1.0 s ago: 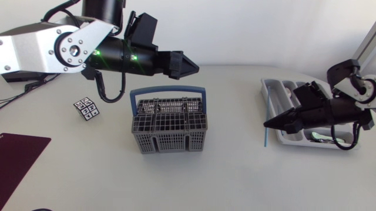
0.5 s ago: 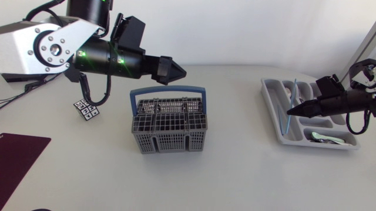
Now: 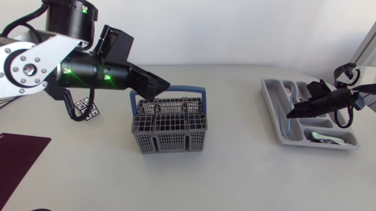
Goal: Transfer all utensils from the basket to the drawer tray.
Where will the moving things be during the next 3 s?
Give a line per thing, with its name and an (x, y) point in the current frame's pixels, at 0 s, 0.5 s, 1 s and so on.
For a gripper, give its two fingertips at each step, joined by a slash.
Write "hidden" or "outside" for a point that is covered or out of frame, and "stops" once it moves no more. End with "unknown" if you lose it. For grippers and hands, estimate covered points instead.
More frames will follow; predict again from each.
thin light blue straw: (290, 111) (288, 122) stops
robot's left gripper: (148, 73)/(171, 85) (125, 75)/(148, 88) (106, 91)/(129, 104) (101, 108)/(123, 122) (91, 107)/(115, 122) (68, 101)/(97, 113) (59, 107)/(91, 118)
robot's right gripper: (286, 118)/(287, 118) (281, 119)/(290, 120) (270, 116)/(286, 114) (255, 128)/(273, 120) (255, 129)/(276, 116) (260, 129)/(283, 116) (279, 128)/(310, 116)

